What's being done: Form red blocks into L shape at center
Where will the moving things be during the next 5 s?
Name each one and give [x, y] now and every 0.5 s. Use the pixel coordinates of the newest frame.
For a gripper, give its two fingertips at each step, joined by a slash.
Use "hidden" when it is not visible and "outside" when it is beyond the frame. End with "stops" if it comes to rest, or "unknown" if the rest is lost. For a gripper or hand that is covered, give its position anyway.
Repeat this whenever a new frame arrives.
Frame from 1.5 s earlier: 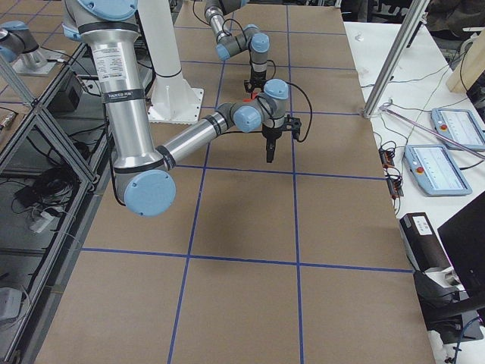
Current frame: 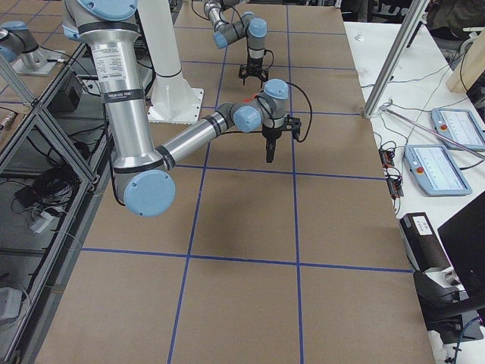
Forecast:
robot's left gripper: [244, 85]/[260, 87] [236, 59]/[250, 64] [248, 33]/[258, 38] [261, 8]/[267, 14] outside/[266, 1] outside outside outside outside stops
robot's right gripper: [270, 146]/[269, 162] [271, 151]/[270, 168] [276, 165]/[275, 183] [271, 186]/[270, 208] [263, 208]/[263, 233] [260, 215]/[260, 241] [269, 202]/[271, 228] [270, 203]/[271, 228] [268, 203]/[269, 229] stops

